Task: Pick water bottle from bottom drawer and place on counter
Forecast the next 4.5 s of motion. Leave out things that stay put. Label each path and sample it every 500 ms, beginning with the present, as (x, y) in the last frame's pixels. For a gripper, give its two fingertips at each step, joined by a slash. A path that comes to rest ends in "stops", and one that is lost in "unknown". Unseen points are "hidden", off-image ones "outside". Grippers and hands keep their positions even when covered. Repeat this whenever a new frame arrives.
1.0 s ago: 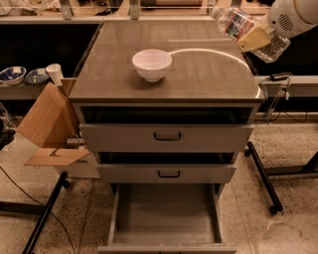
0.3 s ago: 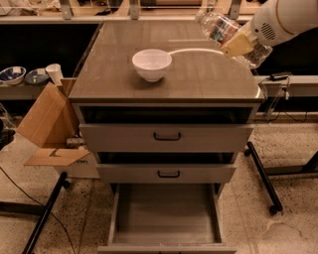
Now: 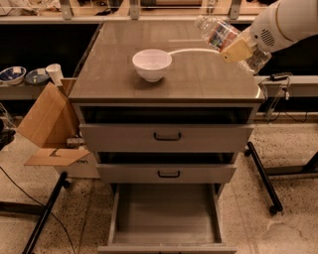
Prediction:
clear plastic water bottle: (234, 45) (228, 43) (213, 39) (206, 43) (206, 52) (209, 58) (210, 63) (211, 64) (215, 68) (221, 68)
robot gripper: (224, 59)/(224, 47) (219, 57)/(219, 45) (205, 52)/(205, 40) (199, 54)/(199, 43) (199, 61)/(200, 50) (203, 67)/(204, 56) (203, 72)/(204, 61) (204, 72)/(204, 61) (201, 75)/(204, 58) (198, 78)/(206, 55)

